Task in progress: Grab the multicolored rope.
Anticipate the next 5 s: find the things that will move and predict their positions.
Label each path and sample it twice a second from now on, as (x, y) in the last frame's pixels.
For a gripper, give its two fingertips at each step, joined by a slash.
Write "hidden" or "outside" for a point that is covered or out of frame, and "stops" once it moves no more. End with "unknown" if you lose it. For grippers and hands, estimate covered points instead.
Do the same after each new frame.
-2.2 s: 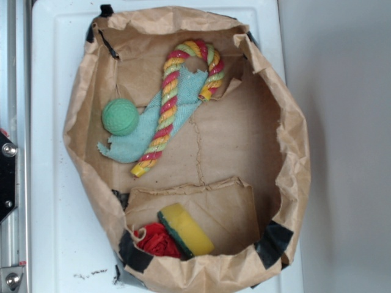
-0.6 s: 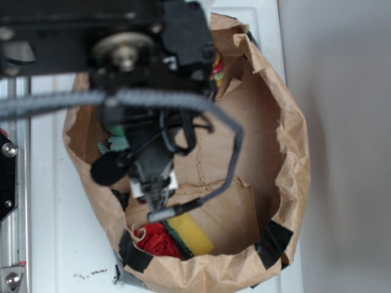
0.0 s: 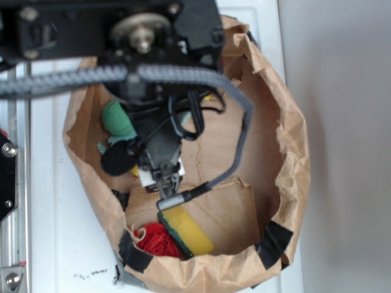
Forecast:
robot's right gripper: (167, 73)/(193, 140) (193, 67)/(232, 121) (232, 47)/(274, 91) (243, 32)/(282, 75) (226, 36)/(258, 81) (202, 44)/(234, 89) (196, 43)/(228, 87) (171, 49)/(200, 96) (185, 42)/(218, 88) (198, 43)/(234, 85) (205, 46)/(242, 87)

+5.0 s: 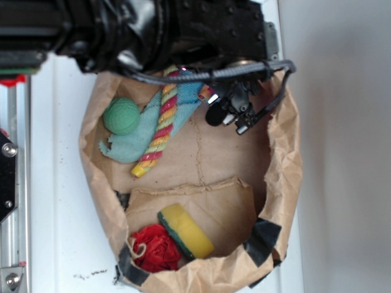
multicolored twisted rope: (176, 100) (176, 100) (176, 101) (177, 101) (178, 98) (179, 95) (178, 96) (178, 96) (175, 99) (171, 105) (167, 111)
robot's right gripper: (205, 46)/(242, 87) (207, 46)/(244, 87) (214, 58)/(252, 97) (223, 63)/(261, 101) (225, 51)/(258, 90) (224, 42)/(247, 76) (227, 46)/(242, 68) (223, 49)/(238, 68) (231, 34)/(248, 53) (217, 48)/(234, 71) (181, 85)/(190, 116)

